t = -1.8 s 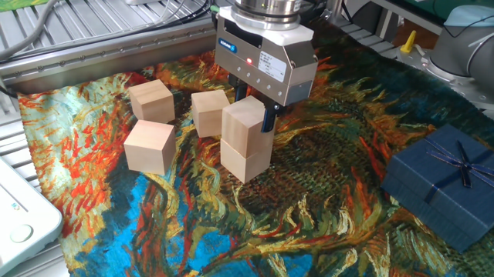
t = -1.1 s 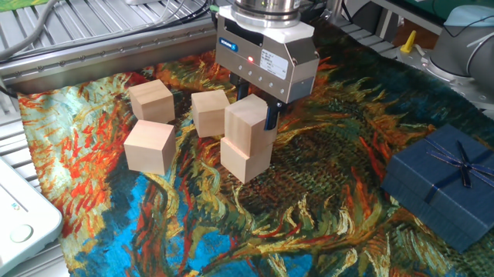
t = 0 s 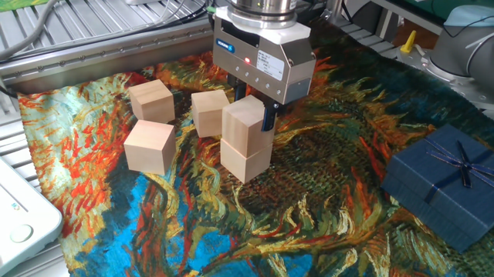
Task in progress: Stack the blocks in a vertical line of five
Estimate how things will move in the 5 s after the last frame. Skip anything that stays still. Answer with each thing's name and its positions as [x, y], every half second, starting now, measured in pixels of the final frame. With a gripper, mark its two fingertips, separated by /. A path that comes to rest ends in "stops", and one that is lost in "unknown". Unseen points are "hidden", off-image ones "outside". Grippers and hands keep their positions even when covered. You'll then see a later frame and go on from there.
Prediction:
gripper: [254, 118]/[250, 116] [253, 119]/[250, 117] [256, 120]/[246, 113] [255, 121]/[245, 115] [258, 122]/[243, 114] [260, 124]/[240, 112] stops

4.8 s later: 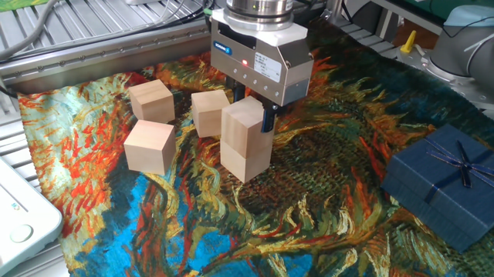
gripper: [262, 124]/[242, 112] [266, 127]/[237, 109] [270, 128]/[240, 110] [280, 130]/[239, 108] [283, 117]/[240, 96] [276, 95]/[230, 75] [262, 84]/[216, 62] [258, 77]/[223, 58] [269, 83]/[231, 63] [274, 86]/[235, 66] [276, 87]/[236, 68]

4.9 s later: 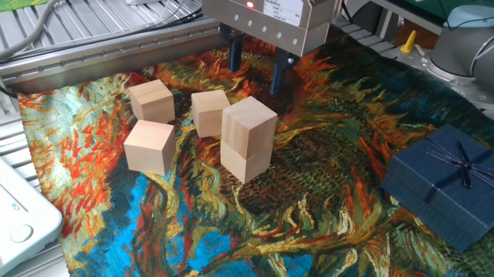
gripper: [275, 87]/[236, 67] [277, 87]/[237, 69] [277, 87]/[237, 69] [272, 90]/[233, 71] [268, 90]/[229, 70] [262, 92]/[223, 71] [261, 99]/[221, 79] [244, 119]/[200, 97] [242, 99]/[194, 86] [234, 83]/[185, 80] [237, 81]/[190, 80]

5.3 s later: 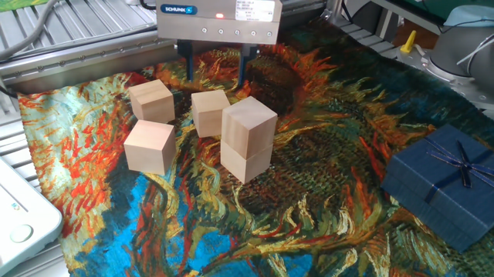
gripper: [238, 79]/[191, 78] [240, 80]/[193, 78] [228, 87]/[180, 84] [216, 76]/[168, 71] [201, 57]/[156, 55] [210, 83]/[170, 84] [220, 105]/[176, 106] [223, 83]/[172, 88] [228, 75]/[176, 83] [233, 87]/[183, 96] [229, 96]/[180, 105]

